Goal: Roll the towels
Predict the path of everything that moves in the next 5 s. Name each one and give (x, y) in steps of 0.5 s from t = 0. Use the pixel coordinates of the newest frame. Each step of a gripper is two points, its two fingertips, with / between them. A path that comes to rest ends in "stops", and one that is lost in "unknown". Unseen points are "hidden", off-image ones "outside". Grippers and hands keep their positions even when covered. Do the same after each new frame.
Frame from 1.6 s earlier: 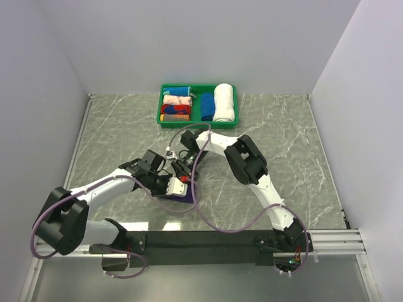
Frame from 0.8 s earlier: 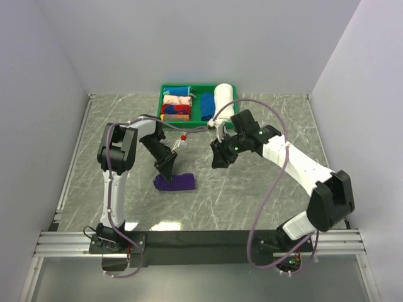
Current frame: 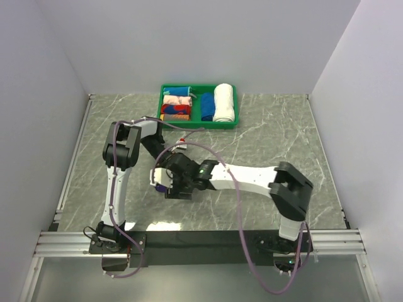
purple towel: (174, 184) (174, 182) (174, 180) (173, 179) (172, 181) (171, 181) (171, 179) (174, 173) (186, 131) (197, 90) (198, 98)
robot's left gripper: (171, 183)/(172, 183) (169, 181)/(171, 181) (141, 153)/(144, 157) (155, 170)/(157, 185) (162, 174)/(162, 190) (165, 175)/(164, 190) (168, 175)/(167, 185) (169, 174)/(170, 183) (181, 139)/(187, 142) (193, 90)/(200, 89) (195, 103)/(202, 101)
robot's right gripper: (180, 194)/(180, 177) (178, 182)/(178, 182) (178, 179)/(178, 179) (176, 179)/(177, 178) (175, 181)/(175, 180) (174, 180)/(174, 179) (175, 179)/(175, 178) (187, 169)/(194, 166) (239, 149)/(250, 148) (249, 161)/(261, 161) (250, 173)/(263, 173)

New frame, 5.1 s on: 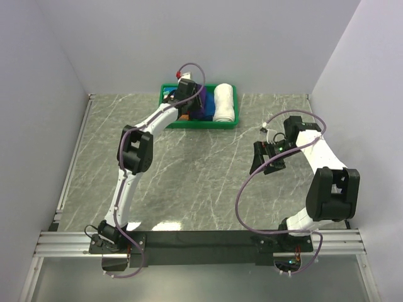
robot's left gripper: (194, 106)/(201, 104) (191, 109)/(198, 108) (192, 109)/(199, 109) (189, 108)/(202, 108) (185, 88)/(202, 89) (135, 76)/(154, 75) (114, 116)/(132, 112) (111, 121)/(129, 116) (106, 130)/(123, 124) (104, 135)/(120, 128) (100, 129)/(119, 122)
robot's right gripper: (251, 174)/(264, 173) (252, 174)/(266, 173) (254, 174)/(267, 174) (253, 173)/(266, 173) (252, 164)/(265, 163) (223, 109)/(237, 106) (200, 98)/(200, 98) (200, 95)/(200, 95) (193, 95)/(193, 95) (194, 103)/(194, 103) (195, 102)/(197, 95)

